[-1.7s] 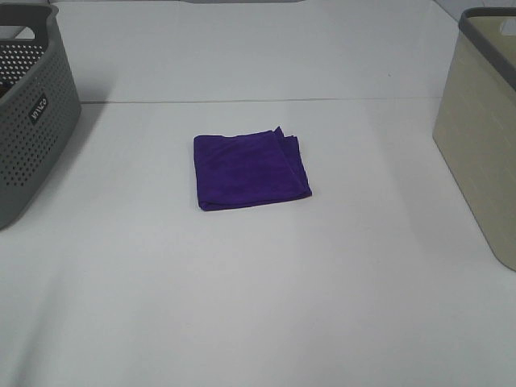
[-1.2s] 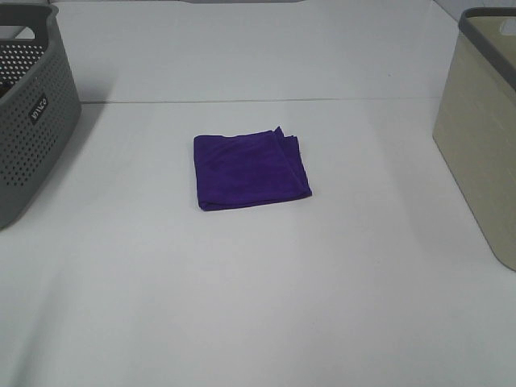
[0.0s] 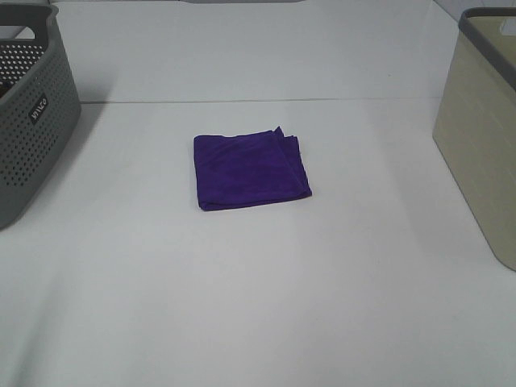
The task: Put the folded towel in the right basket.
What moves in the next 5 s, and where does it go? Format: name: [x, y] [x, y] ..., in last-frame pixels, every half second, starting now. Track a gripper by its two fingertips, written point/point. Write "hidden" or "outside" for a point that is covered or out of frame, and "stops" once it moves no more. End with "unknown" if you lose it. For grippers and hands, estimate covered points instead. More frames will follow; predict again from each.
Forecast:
folded purple towel: [250, 170] [250, 170] [250, 170] [250, 170] [250, 170] [250, 170] [250, 170] [250, 170] [243, 171] [192, 175] [171, 187]
black robot gripper: outside outside outside outside [470, 85]/[514, 109] [329, 72]/[392, 91] [287, 121]/[342, 136] [276, 153]/[328, 166] [268, 165]/[314, 178] [219, 175]/[236, 186] [202, 189]/[206, 197]

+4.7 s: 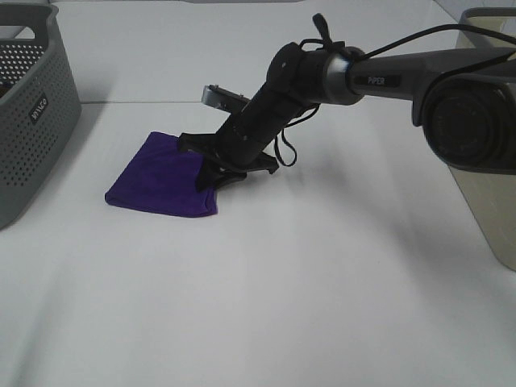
folded purple towel: [168, 177] [178, 184] [252, 36] hidden hidden hidden hidden hidden hidden hidden hidden
black robot gripper: [196, 179]/[200, 189] [206, 196]/[210, 202] outside outside outside outside outside outside outside outside outside

